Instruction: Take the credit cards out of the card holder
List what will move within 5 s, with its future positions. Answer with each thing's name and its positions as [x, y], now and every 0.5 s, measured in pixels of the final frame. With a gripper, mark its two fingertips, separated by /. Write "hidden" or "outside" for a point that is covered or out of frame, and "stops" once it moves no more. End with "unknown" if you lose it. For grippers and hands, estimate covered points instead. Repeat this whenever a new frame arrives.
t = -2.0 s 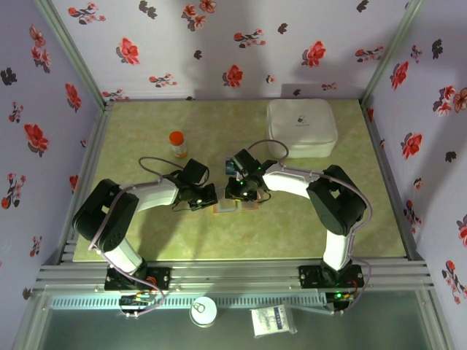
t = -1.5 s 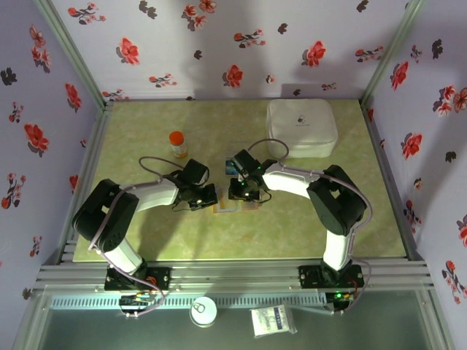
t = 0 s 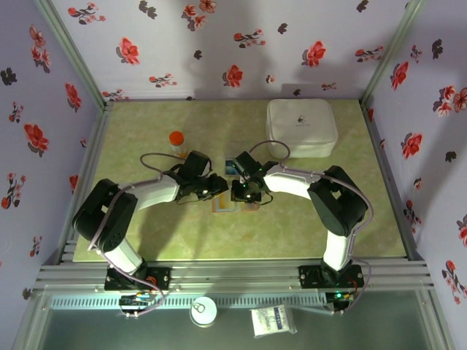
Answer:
robot's left gripper: [224, 191]/[228, 189] [222, 196]/[227, 193] [225, 194]/[228, 192] [228, 193]/[231, 191] [240, 192]/[243, 191] [247, 191]/[253, 189] [240, 183]/[246, 181] [249, 177]/[255, 175] [246, 177]/[253, 175] [230, 183]/[236, 181] [218, 194]/[219, 194]
robot's right gripper: [235, 199]/[239, 200] [235, 199]/[239, 200] [235, 199]/[239, 200] [238, 192]/[243, 193] [252, 189]/[258, 190] [258, 190]/[264, 192] [257, 192]/[263, 194] [255, 189]/[262, 190] [253, 191]/[259, 192] [249, 193]/[256, 195] [238, 192]/[244, 194]

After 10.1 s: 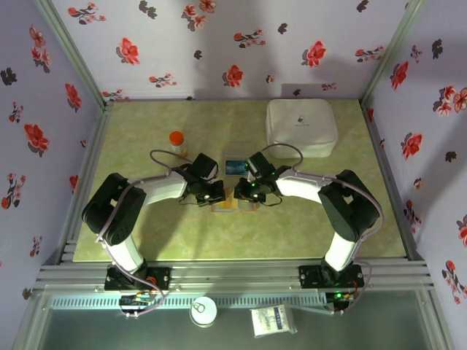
gold credit card: [229, 198] [229, 198] [229, 198] [230, 197] [231, 197] [233, 196] [236, 196] [238, 195] [241, 196] stops
robot's right gripper: [237, 196]/[241, 197] [235, 197]/[240, 198] [235, 197]/[239, 198] [235, 197]/[239, 198] [235, 197]/[237, 198] [238, 196]/[239, 197] [244, 196]/[245, 196] stops

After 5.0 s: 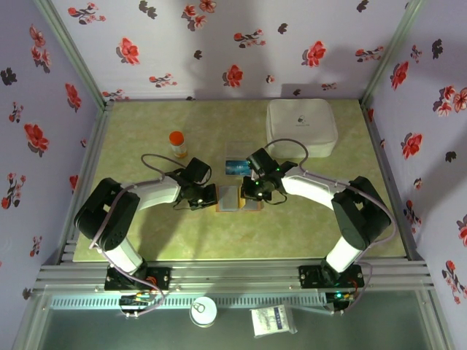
gold credit card: [242, 197] [243, 196] [240, 180] [242, 170] [242, 155] [241, 152] [240, 156] stops
robot's left gripper: [215, 203]/[215, 203] [215, 203]/[215, 203] [211, 202]/[211, 202] [209, 202]/[209, 202] [206, 202]/[206, 202] stops
robot's right gripper: [243, 196]/[245, 196] [246, 196]/[246, 196] [246, 180]/[246, 180] [246, 169]/[246, 168] [247, 151]/[247, 151] [245, 151]/[245, 150] [244, 155]/[244, 154] [242, 152]/[243, 149] [238, 157]/[240, 150] [242, 159]/[245, 151] [243, 151]/[247, 143]

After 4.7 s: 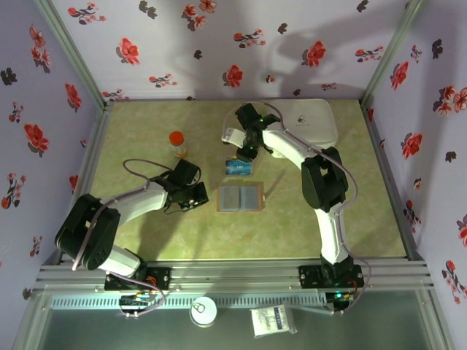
robot's left gripper: [205, 200]/[205, 200] [206, 201]/[206, 201] [206, 201]/[206, 201] [207, 198]/[207, 198] [211, 196]/[211, 196] [216, 198]/[216, 198] [219, 200]/[219, 200] stops
robot's right gripper: [242, 157]/[245, 149] [243, 146]/[247, 138] [242, 149]/[245, 141] [243, 148]/[247, 140] [241, 150]/[248, 146] [234, 184]/[238, 184] [228, 188]/[235, 190] [230, 195]/[236, 196] [232, 200]/[237, 201] [234, 199]/[240, 201] [239, 200]/[244, 201]

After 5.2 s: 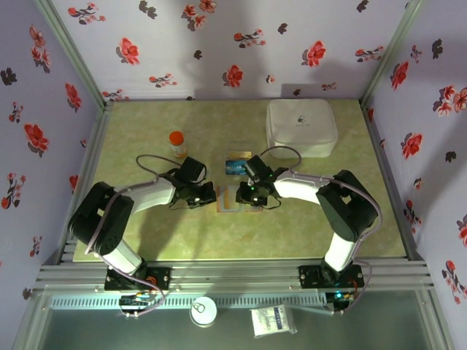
robot's left gripper: [215, 200]/[215, 200] [224, 194]/[226, 193] [229, 198]/[232, 197] [237, 193]/[239, 192] [250, 192]/[253, 191] [254, 190]/[259, 189] [239, 194]/[243, 192] [224, 197]/[227, 196] [222, 199]/[223, 198] stops
robot's right gripper: [240, 200]/[244, 201] [241, 200]/[245, 201] [241, 201]/[246, 202] [246, 194]/[252, 195] [261, 191]/[268, 193] [263, 192]/[271, 193] [254, 193]/[261, 195] [238, 195]/[245, 196] [234, 195]/[240, 197] stops

